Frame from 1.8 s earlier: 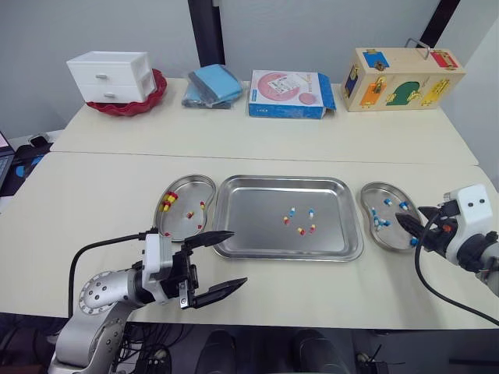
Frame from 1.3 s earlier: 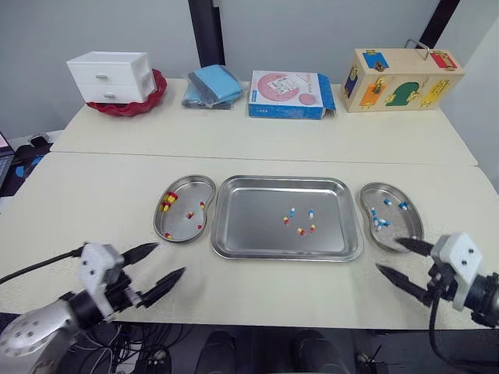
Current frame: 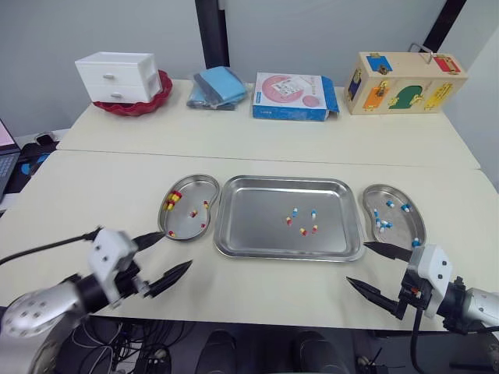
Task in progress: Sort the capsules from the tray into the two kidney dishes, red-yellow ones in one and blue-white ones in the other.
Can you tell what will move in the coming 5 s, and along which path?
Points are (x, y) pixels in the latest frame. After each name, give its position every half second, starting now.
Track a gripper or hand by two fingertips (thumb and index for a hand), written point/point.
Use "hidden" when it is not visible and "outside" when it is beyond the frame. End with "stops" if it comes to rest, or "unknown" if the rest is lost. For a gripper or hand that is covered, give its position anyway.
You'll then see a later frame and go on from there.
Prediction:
red-yellow capsule: (288, 221) (288, 221) (288, 221) (288, 221) (279, 217) (242, 210) (188, 210) (159, 201) (164, 202) hidden hidden
left gripper: (165, 234)/(193, 261) (219, 224)/(242, 244) (273, 214)/(291, 227) (281, 214)/(294, 225) (279, 213)/(284, 218) (241, 204)/(246, 210) (185, 205)/(191, 209) (158, 195)/(180, 205) (163, 195)/(191, 215) (175, 195)/(200, 218) (167, 199)/(192, 220)
right gripper: (363, 243)/(346, 277) (360, 248)/(342, 281) (358, 253)/(338, 285) (359, 256)/(338, 289) (357, 254)/(336, 287) (344, 249)/(328, 286) (318, 242)/(308, 284) (314, 243)/(303, 284) stops

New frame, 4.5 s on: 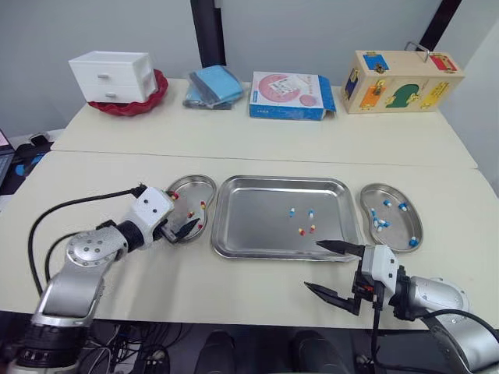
red-yellow capsule: hidden hidden hidden (177, 203) (167, 189) (167, 190) (183, 192) stops
large red-yellow capsule: (174, 195) (175, 195) (174, 196) (173, 196) (171, 195) (175, 193) (180, 186) stops
large red-yellow capsule: hidden hidden hidden (167, 206) (165, 207) (167, 210) (163, 230) stops
left gripper: (175, 195)/(200, 218) (167, 199)/(192, 220) (176, 194)/(199, 221) (179, 196)/(201, 223) (168, 184)/(194, 207) (165, 182)/(192, 203) (163, 182)/(192, 202) (141, 214)/(171, 232) (116, 259)/(146, 276) (122, 264)/(149, 284) (157, 251)/(181, 277)
right gripper: (316, 243)/(303, 282) (316, 242)/(303, 281) (315, 242)/(303, 281) (316, 242)/(303, 281) (316, 244)/(304, 283) (315, 244)/(302, 283) (316, 244)/(303, 283) (356, 248)/(342, 285) (420, 257)/(404, 291) (423, 263)/(408, 298) (402, 260)/(386, 295)

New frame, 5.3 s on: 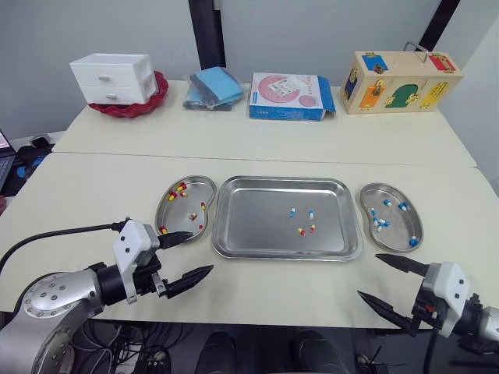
red-yellow capsule: (302, 231) (303, 232) (304, 232) (303, 232) (302, 231) (304, 231) (299, 223) (233, 206) (190, 211) (180, 225) (178, 229)
red-yellow capsule: (193, 216) hidden hidden (194, 216) (194, 216) (194, 216) hidden (197, 215) (200, 216) (202, 219) (203, 221)
left gripper: (193, 234)/(214, 266) (228, 232)/(242, 262) (281, 209)/(292, 236) (298, 217)/(307, 235) (303, 221)/(311, 237) (306, 227)/(310, 234) (300, 220)/(303, 224) (233, 202)/(237, 205) (185, 187)/(199, 193) (174, 184)/(201, 194) (154, 217)/(184, 230)
right gripper: (375, 256)/(357, 291) (362, 253)/(343, 288) (355, 255)/(334, 288) (354, 261)/(332, 293) (353, 259)/(330, 292) (352, 258)/(329, 291) (349, 255)/(327, 289) (325, 245)/(309, 282) (312, 239)/(299, 278) (311, 238)/(299, 277) (340, 245)/(326, 283)

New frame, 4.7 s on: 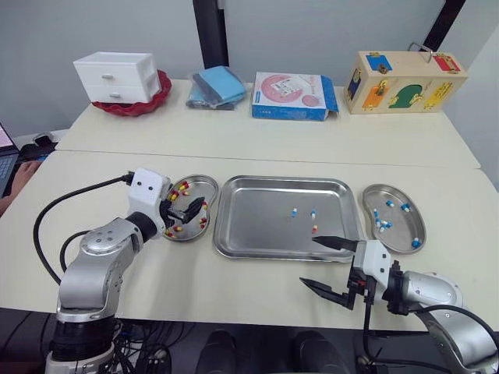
left gripper: (173, 185)/(204, 197) (142, 239)/(171, 252) (126, 265)/(155, 280) (150, 267)/(175, 290) (199, 256)/(217, 290) (216, 247)/(234, 284) (221, 247)/(239, 284) (225, 243)/(244, 280) (227, 244)/(246, 280) (228, 243)/(246, 279) (232, 240)/(246, 282)
right gripper: (311, 238)/(299, 277) (359, 250)/(344, 286) (405, 259)/(387, 291) (431, 268)/(410, 298) (413, 273)/(393, 306) (371, 261)/(353, 296) (326, 228)/(312, 252) (303, 212)/(287, 228) (291, 208)/(279, 221) (291, 209)/(287, 214) (309, 210)/(306, 213)

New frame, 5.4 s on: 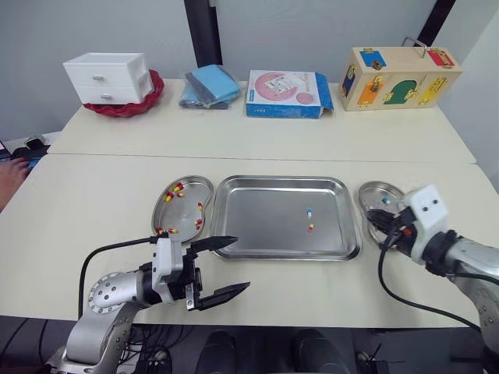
red-yellow capsule: (310, 228) (311, 228) (311, 228) (312, 228) (313, 228) (314, 228) (315, 229) (315, 229) (315, 229) (316, 230) (283, 220)
left gripper: (239, 238)/(250, 283) (235, 238)/(248, 281) (203, 242)/(224, 273) (181, 250)/(203, 281) (158, 259)/(182, 288) (164, 252)/(188, 280) (238, 214)/(257, 245) (297, 207)/(314, 228) (304, 223)/(325, 236) (312, 227)/(323, 234) (283, 217)/(287, 222)
right gripper: (369, 210)/(366, 213) (401, 208)/(386, 212) (397, 208)/(367, 231) (400, 228)/(376, 256) (402, 247)/(384, 280) (389, 254)/(374, 291) (364, 249)/(348, 285) (362, 247)/(343, 281) (368, 256)/(348, 289) (367, 255)/(346, 288) (351, 249)/(335, 285)
human hand: (2, 168)/(22, 158) outside outside outside outside outside outside outside outside (5, 162)/(22, 155) (13, 169)/(25, 160)

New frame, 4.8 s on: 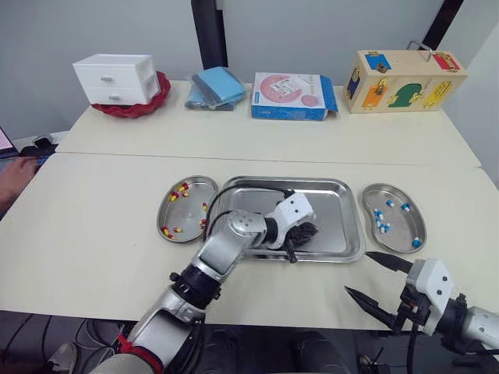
red-yellow capsule: (314, 229) (236, 207) (180, 211) (190, 217) (198, 221) stops
left gripper: (313, 225)/(318, 231) (236, 204)/(240, 208) (179, 208)/(183, 210) (167, 212)/(180, 216) (150, 224)/(172, 232) (114, 266)/(146, 279) (145, 269)/(171, 290) (204, 250)/(224, 286) (219, 245)/(238, 283) (222, 243)/(241, 281) (225, 243)/(244, 280)
right gripper: (365, 252)/(345, 286) (331, 245)/(320, 284) (313, 241)/(304, 281) (321, 241)/(310, 280) (346, 243)/(333, 279) (426, 251)/(406, 279) (432, 264)/(412, 292) (422, 285)/(404, 319) (363, 250)/(346, 273) (319, 217)/(305, 229) (314, 212)/(307, 218)
human hand: (8, 166)/(22, 157) (21, 174)/(29, 164) (23, 172)/(32, 162) (22, 173)/(30, 163) (20, 174)/(28, 165) (18, 176)/(26, 167) (22, 174)/(29, 165) (21, 176)/(28, 167) (19, 176)/(27, 167) stops

